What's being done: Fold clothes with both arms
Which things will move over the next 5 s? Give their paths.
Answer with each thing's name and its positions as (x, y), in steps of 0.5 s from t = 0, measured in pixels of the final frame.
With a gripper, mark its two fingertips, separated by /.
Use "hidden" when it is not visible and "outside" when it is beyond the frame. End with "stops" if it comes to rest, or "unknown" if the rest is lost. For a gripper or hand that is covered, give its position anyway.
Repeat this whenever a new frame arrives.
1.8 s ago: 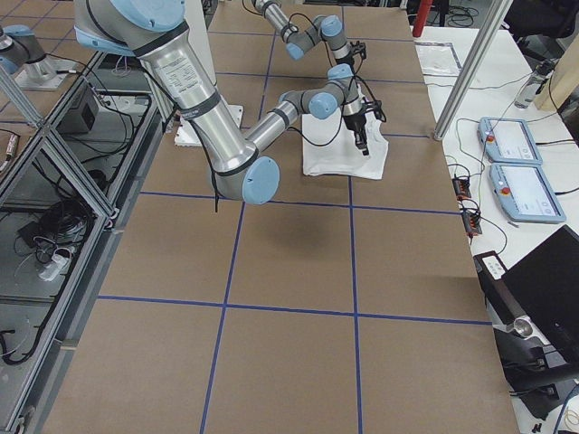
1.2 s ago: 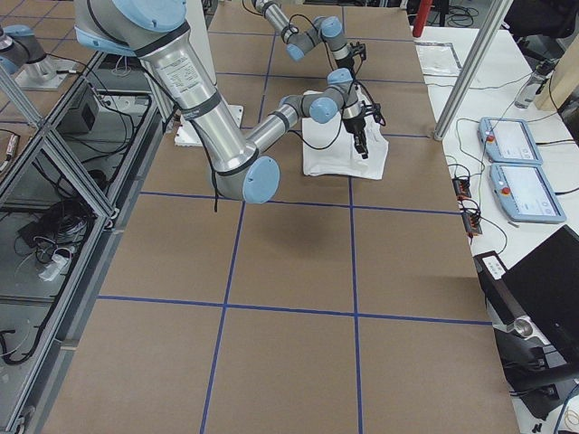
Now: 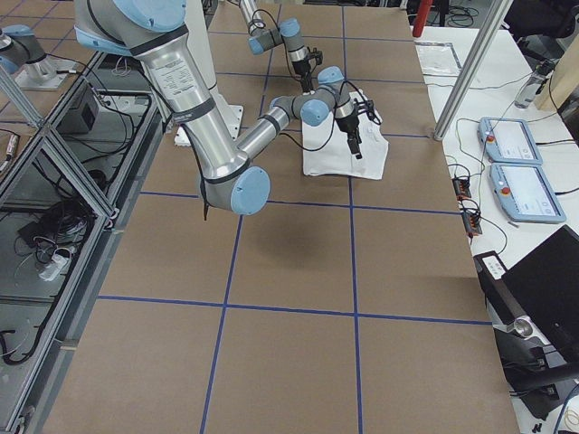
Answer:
white shirt: (342, 135) (342, 135) (342, 135) (344, 126) (346, 116) (351, 108) (360, 107) (365, 106) stops
robot's left gripper: (312, 92)/(310, 100) (306, 93)/(305, 101) (306, 95)/(305, 102) (307, 97)/(307, 98) (328, 79)/(328, 80) (371, 69)/(371, 69) (392, 71)/(392, 71) (387, 61)/(385, 69) (384, 56)/(381, 67) stops
robot's right gripper: (359, 145)/(360, 159) (360, 144)/(360, 158) (360, 144)/(360, 158) (360, 144)/(360, 158) (358, 144)/(359, 158) (357, 141)/(358, 155) (356, 136)/(357, 151) (361, 119)/(359, 133) (368, 114)/(366, 127) (369, 121)/(367, 133) (367, 125)/(365, 135)

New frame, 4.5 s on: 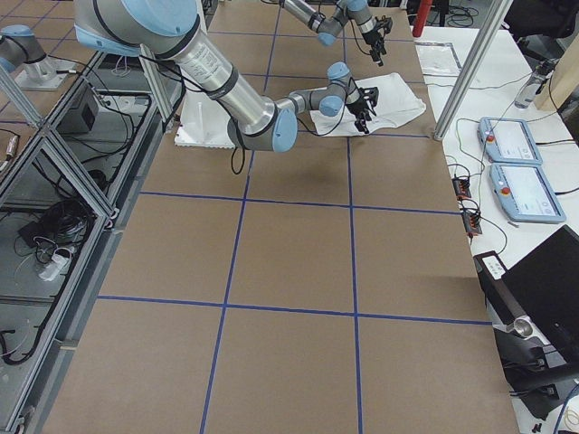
white shirt: (365, 106) (365, 105) (364, 105) (363, 105) (352, 121) (346, 129) stops
robot's right gripper: (369, 122)/(367, 134) (367, 125)/(365, 135) (366, 128)/(365, 132) (362, 125)/(362, 126) (340, 137)/(340, 138) (328, 145)/(328, 148) (331, 127)/(330, 138) (334, 119)/(332, 129) (331, 129)/(329, 137) (328, 133)/(326, 141) (327, 136)/(325, 143)

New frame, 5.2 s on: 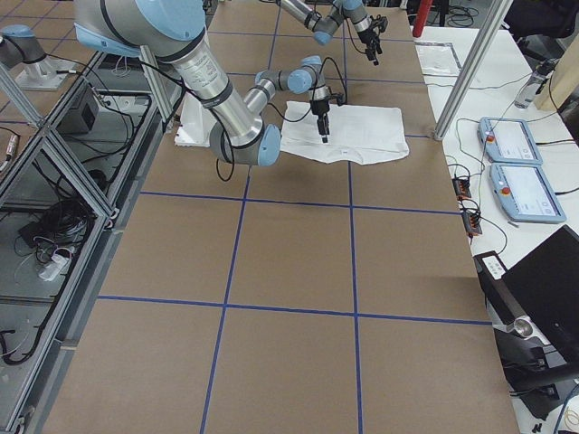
robot's left gripper: (380, 55)/(377, 66) (380, 55)/(376, 66) (380, 55)/(376, 66) (380, 55)/(376, 66) (365, 54)/(362, 61) (330, 67)/(327, 70) (300, 88)/(300, 90) (295, 102)/(297, 105) (295, 103)/(296, 106) (291, 102)/(291, 107) (292, 103)/(292, 108)
robot's right gripper: (327, 136)/(326, 143) (326, 140)/(326, 146) (320, 157)/(321, 162) (319, 145)/(320, 152) (312, 128)/(314, 142) (306, 136)/(305, 155) (299, 140)/(294, 160) stops

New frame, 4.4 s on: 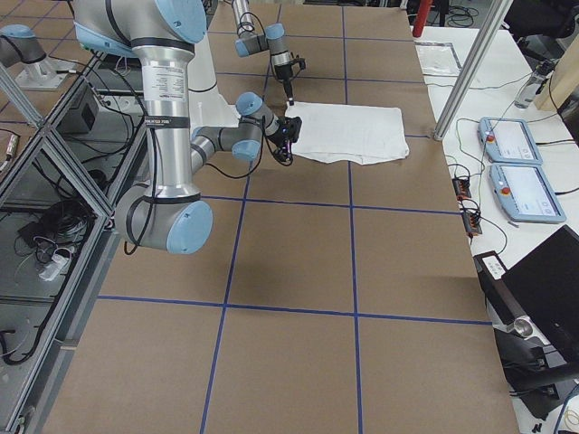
robot's right gripper: (297, 139)/(292, 160) (297, 140)/(292, 160) (297, 139)/(292, 160) (297, 139)/(291, 159) (296, 139)/(291, 159) (295, 139)/(290, 159) (297, 136)/(290, 155) (296, 130)/(283, 145) (293, 133)/(279, 147) stops

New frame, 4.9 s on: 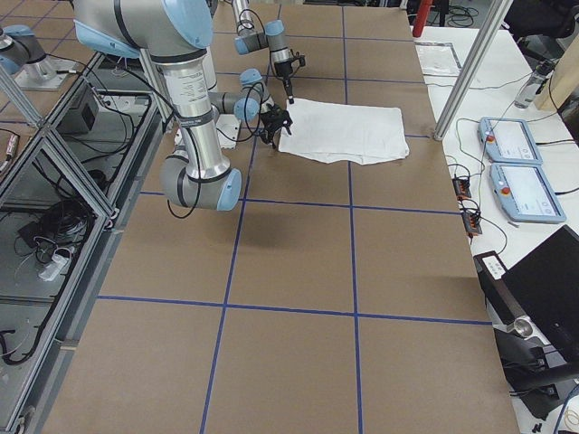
white shirt: (344, 132) (344, 132) (344, 132) (345, 132) (330, 128) (315, 124) (311, 123) (319, 125) (326, 128) stops
robot's left gripper: (292, 105)/(292, 105) (292, 104)/(292, 105) (292, 104)/(292, 104) (292, 103)/(292, 104) (289, 95)/(289, 95) (273, 71)/(273, 71) (275, 71)/(275, 71) (305, 73)/(305, 73) (333, 83)/(333, 84) (345, 100)/(345, 100) (347, 102)/(347, 102)
robot's right gripper: (290, 136)/(276, 147) (290, 138)/(279, 146) (288, 141)/(284, 144) (287, 142)/(286, 142) (284, 131)/(283, 131) (268, 108)/(267, 109) (278, 105)/(278, 106) (309, 103)/(308, 104) (336, 116)/(335, 116) (345, 130)/(344, 130) (345, 131)/(345, 132)

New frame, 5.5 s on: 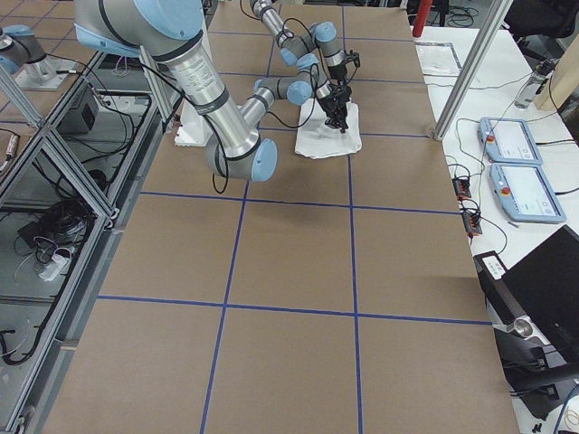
robot's left gripper: (348, 100)/(348, 102) (350, 85)/(349, 93) (350, 82)/(347, 91) (350, 82)/(348, 91) (348, 84)/(347, 92) (337, 96)/(336, 105) (342, 102)/(342, 113) (363, 96)/(366, 107) (374, 90)/(377, 101) (372, 87)/(373, 97) (362, 61)/(360, 71)
robot's right gripper: (346, 129)/(344, 133) (344, 118)/(336, 132) (342, 130)/(335, 142) (359, 143)/(353, 153) (377, 151)/(373, 160) (378, 139)/(375, 150) (377, 140)/(374, 151) (376, 143)/(373, 154) (376, 140)/(372, 151) (372, 136)/(370, 148) (367, 141)/(369, 156)

